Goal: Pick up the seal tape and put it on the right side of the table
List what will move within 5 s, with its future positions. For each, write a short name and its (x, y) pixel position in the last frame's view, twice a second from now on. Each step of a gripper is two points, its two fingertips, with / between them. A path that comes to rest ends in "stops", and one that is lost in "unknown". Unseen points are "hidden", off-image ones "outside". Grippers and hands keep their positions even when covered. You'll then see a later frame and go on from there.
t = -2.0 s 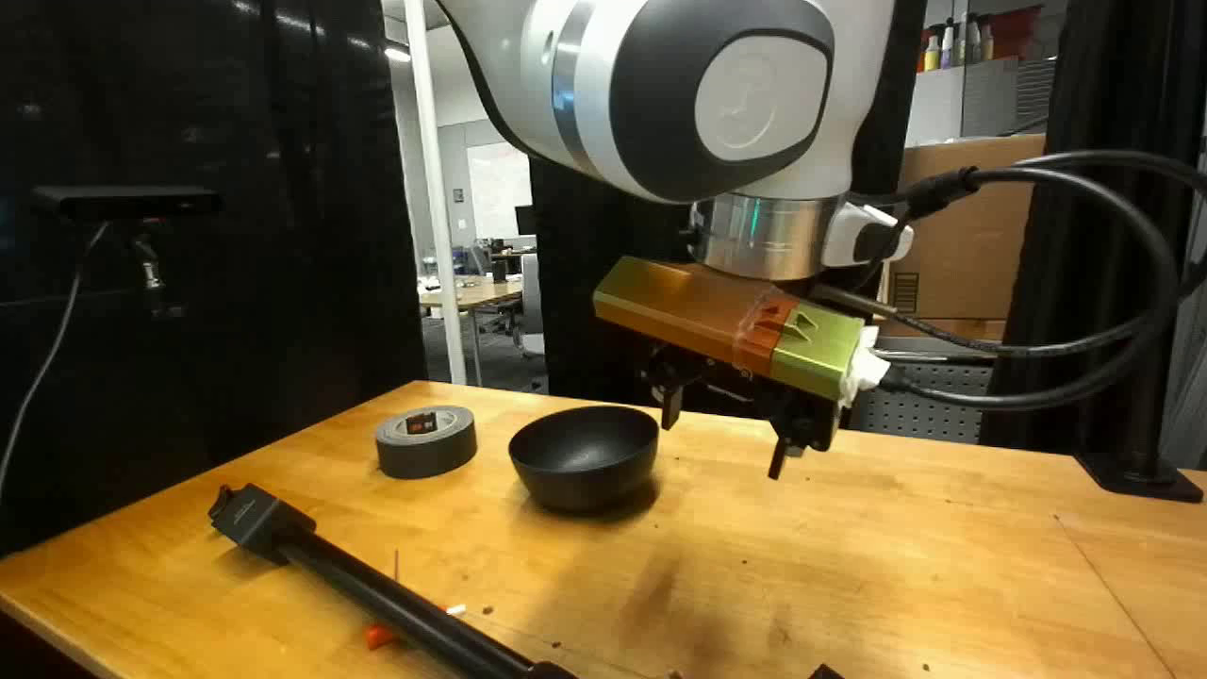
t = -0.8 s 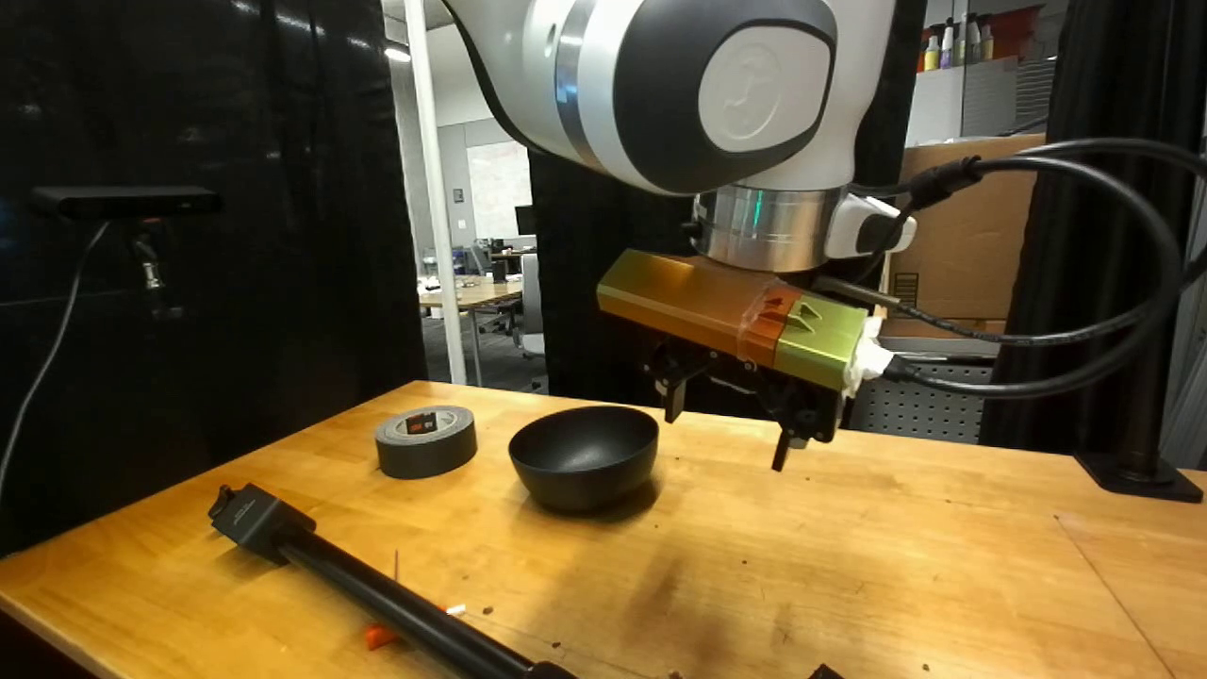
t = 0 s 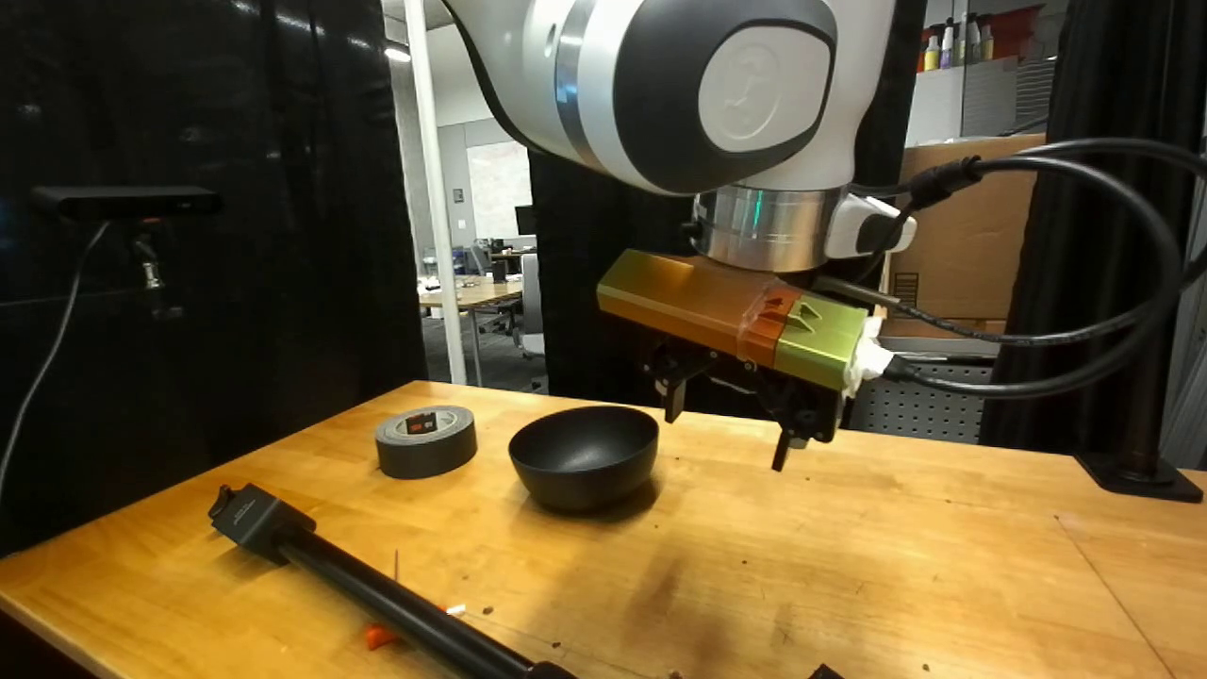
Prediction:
gripper: (777, 462)/(678, 421) (773, 462)/(674, 422) (669, 406)/(588, 389) (584, 365)/(514, 365) (556, 366)/(491, 376) (527, 369)/(464, 386) (487, 389)/(421, 401) (450, 392)/(383, 404) (433, 383)/(367, 396) (469, 381)/(403, 395) (483, 408)/(419, 420)

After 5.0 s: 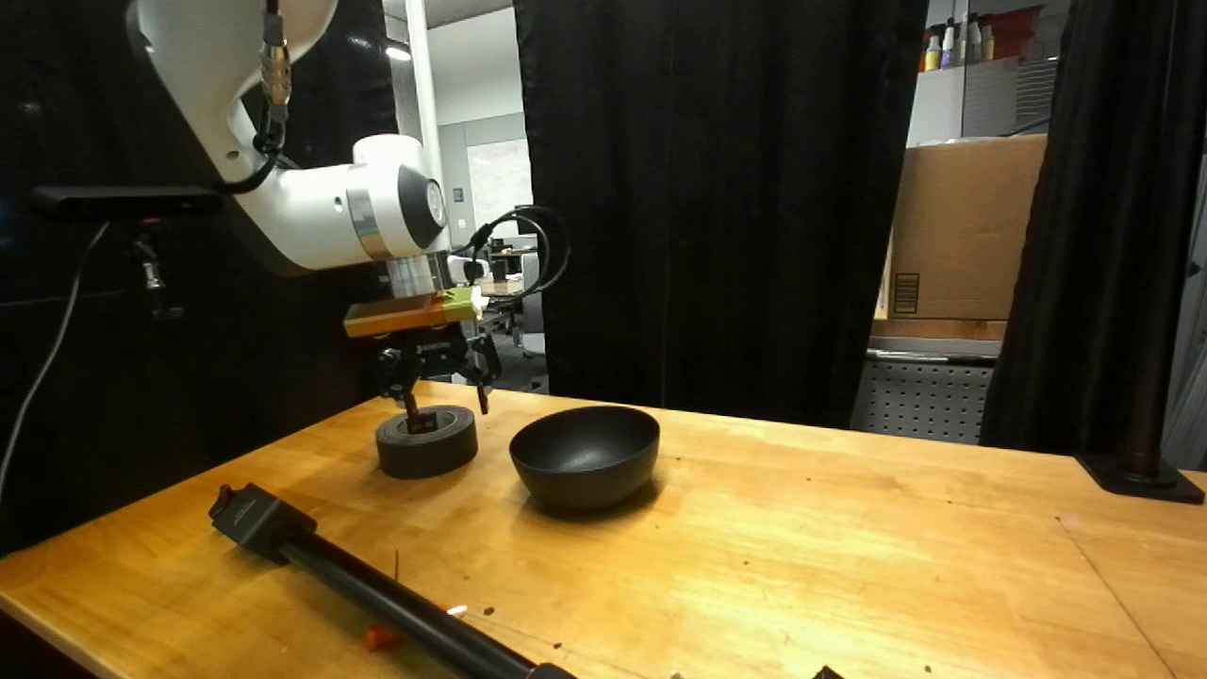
black tape roll: (426, 441) (426, 441) (429, 445) (430, 448) (442, 434) (473, 391) (544, 382) (609, 384) (678, 406) (744, 463) (748, 519)
gripper: (483, 408)/(419, 420) (492, 423)/(428, 433) (483, 434)/(447, 439) (479, 434)/(457, 437) (489, 417)/(468, 420) (521, 373)/(500, 376) (602, 363)/(578, 365) (665, 370)/(638, 371) (749, 401)/(717, 397) (835, 477)/(795, 464) (833, 543)/(793, 526)

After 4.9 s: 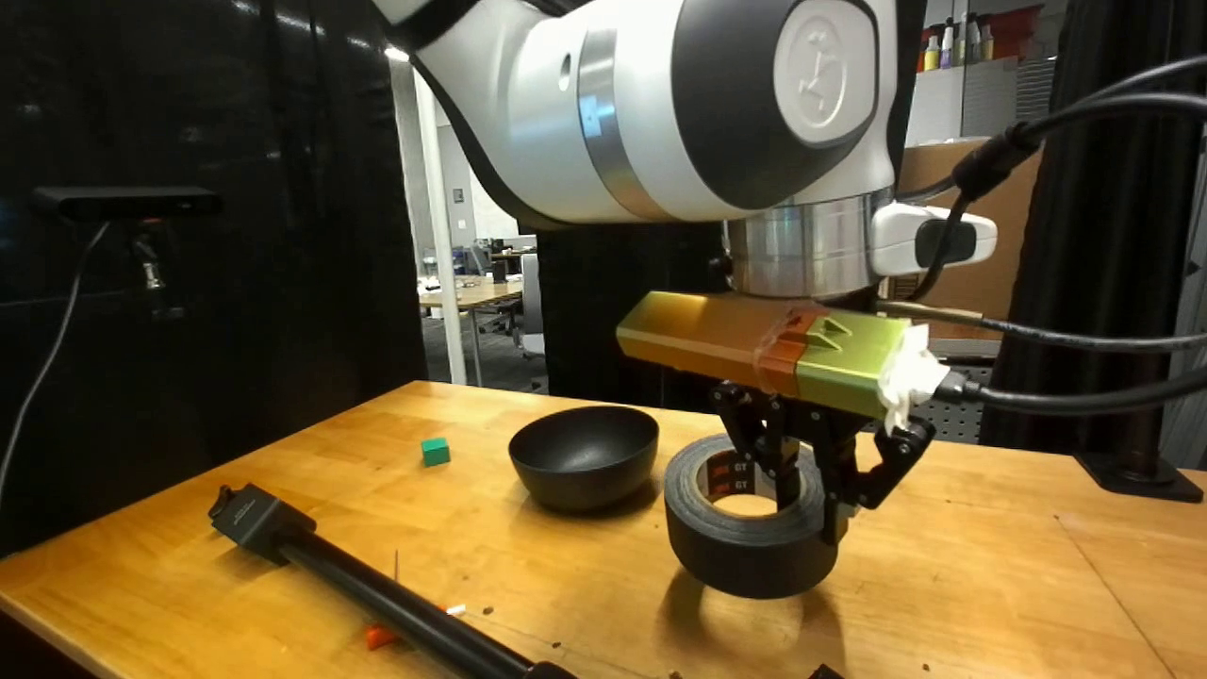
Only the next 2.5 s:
black tape roll: (751, 515) (734, 546) (717, 577) stops
gripper: (835, 536)/(794, 519) (815, 584)/(776, 566) (792, 599)/(756, 580) (808, 602)/(740, 569) stops

